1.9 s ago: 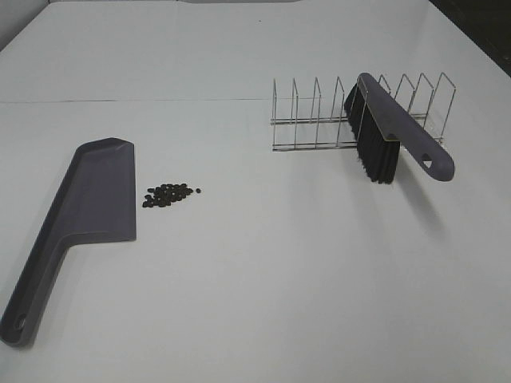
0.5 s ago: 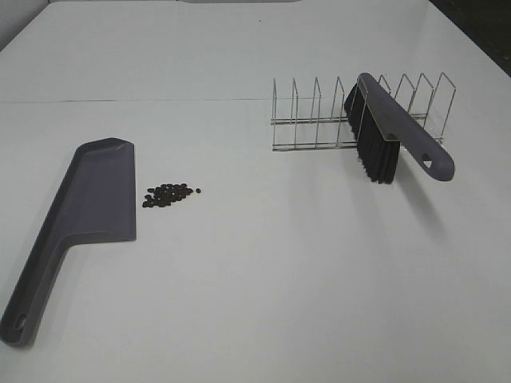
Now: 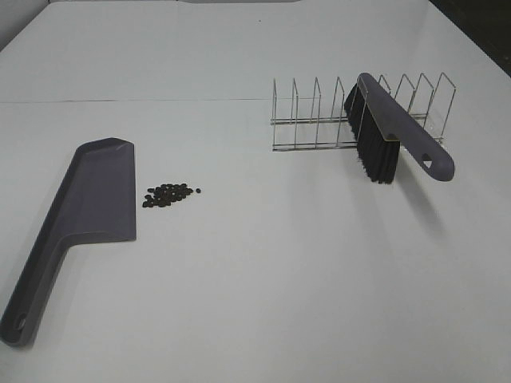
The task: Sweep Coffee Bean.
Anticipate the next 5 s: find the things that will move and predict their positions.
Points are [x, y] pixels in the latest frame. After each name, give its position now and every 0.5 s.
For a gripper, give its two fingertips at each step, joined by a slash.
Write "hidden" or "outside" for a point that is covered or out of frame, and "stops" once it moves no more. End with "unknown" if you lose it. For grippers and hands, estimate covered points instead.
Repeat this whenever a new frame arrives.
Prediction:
grey dustpan: [79, 221] [79, 221] [79, 221] [79, 221] [79, 221] [79, 221] [78, 221] [70, 224] [48, 197] [44, 194] [41, 191]
left gripper: outside outside outside outside [0, 271]/[70, 266] [7, 277]/[74, 272] [21, 281]/[56, 280] [7, 282]/[40, 286] [0, 260]/[4, 264] [0, 256]/[2, 260] [0, 252]/[1, 256]

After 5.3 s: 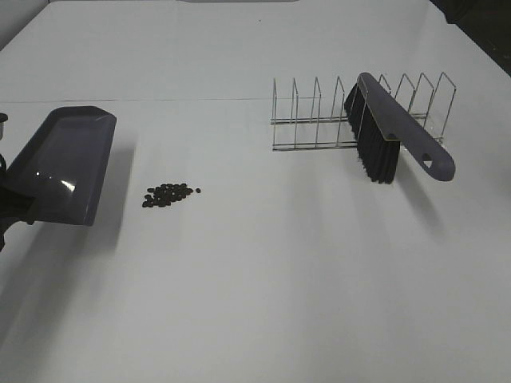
grey dustpan: [39, 189] [41, 190] [45, 191] [46, 192] [47, 192] [48, 192] [46, 193] [36, 192] [31, 191] [49, 201] [70, 214]
grey brush with black bristles: [392, 131] [392, 131] [392, 131] [392, 131] [392, 130] [395, 126] [415, 99] [446, 56] [454, 59] [383, 101] [300, 149]
left gripper: [0, 249]/[0, 254] [0, 253]/[0, 257] [0, 256]/[5, 259] [0, 257]/[7, 260] [0, 257]/[8, 260] [0, 258]/[9, 260] [0, 256]/[7, 259] [0, 248]/[0, 254] [0, 243]/[0, 252] [0, 249]/[7, 258] [0, 257]/[14, 266]
right gripper: [450, 23]/[509, 24] [403, 64]/[463, 64] [370, 91]/[422, 91] [369, 105]/[410, 102] [372, 116]/[403, 112] [377, 121]/[399, 116] [395, 96]/[417, 89] [425, 50]/[449, 43] [433, 54]/[462, 44] [358, 99]/[384, 88] [270, 149]/[292, 137]

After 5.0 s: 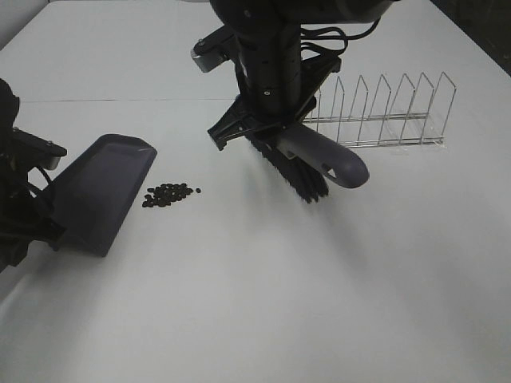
grey dustpan: [70, 214] [74, 217] [76, 219] [77, 221] [78, 221] [78, 221] [78, 221] [78, 221] [80, 222] [83, 223] [87, 223]
grey brush with black bristles: [300, 149] [280, 167] [226, 185] [154, 204] [120, 195] [139, 149] [173, 100] [208, 56] [299, 75] [405, 134] [434, 158]
pile of coffee beans: [168, 195] [168, 195] hidden hidden hidden [85, 216] [84, 216] [83, 214] [85, 215] [89, 215] [96, 215]
left gripper: [0, 257]/[14, 266] [0, 264]/[19, 273] [0, 267]/[22, 278] [0, 270]/[25, 281] [0, 271]/[27, 282] [1, 271]/[27, 281] [1, 271]/[28, 281] [1, 271]/[28, 281] [4, 273]/[33, 282] [12, 277]/[42, 284] [23, 278]/[54, 285]
right gripper: [270, 149]/[292, 137] [248, 164]/[269, 153] [195, 179]/[218, 169] [126, 195]/[152, 185] [95, 186]/[122, 177] [116, 143]/[143, 133] [148, 96]/[176, 84] [178, 51]/[207, 38] [266, 71]/[296, 57] [373, 132]/[403, 117] [409, 151]/[436, 140]

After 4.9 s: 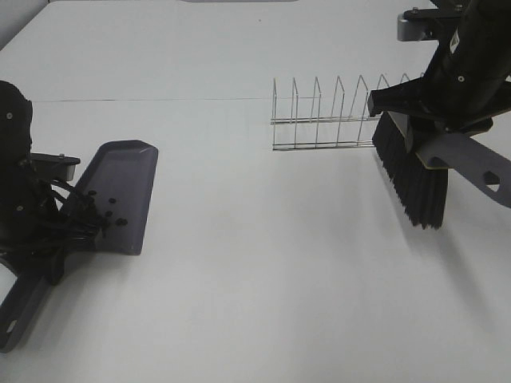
grey dustpan: [87, 223] [87, 223] [88, 223] [88, 223] [88, 223] [88, 223] [88, 223] [87, 218] [77, 197] [78, 194] [85, 203]
grey brush with black bristles: [436, 160] [419, 145] [401, 130] [390, 124] [387, 126] [389, 130] [394, 134] stops
pile of coffee beans: [96, 215] [96, 215] [97, 215] [98, 215] [98, 215] [98, 215] [98, 215] [99, 211] [88, 193] [87, 190] [94, 199]
left gripper: [23, 278]/[54, 285] [24, 278]/[56, 285] [25, 278]/[57, 286] [26, 279]/[58, 286] [27, 279]/[60, 286] [27, 279]/[61, 286] [27, 279]/[61, 286] [27, 274]/[61, 281] [17, 255]/[52, 260] [19, 249]/[52, 254] [24, 258]/[64, 263]
right gripper: [411, 152]/[438, 142] [397, 139]/[422, 130] [382, 126]/[406, 119] [374, 120]/[397, 115] [372, 119]/[396, 116] [366, 112]/[400, 109] [355, 95]/[409, 93] [355, 55]/[416, 46] [369, 51]/[434, 42] [398, 77]/[468, 67] [426, 92]/[498, 83]

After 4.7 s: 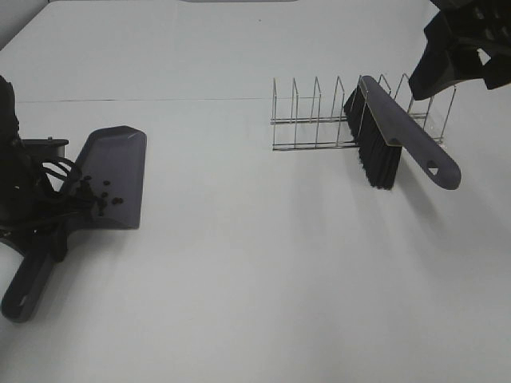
left gripper: [26, 255]/[59, 261] [22, 260]/[68, 264] [11, 271]/[67, 276] [4, 207]/[25, 207] [0, 169]/[0, 165] outside outside outside outside outside outside
right gripper: [417, 100]/[491, 89] [434, 86]/[504, 77] [442, 104]/[509, 97] [462, 170]/[509, 166] [474, 210]/[509, 207] outside outside outside outside outside outside

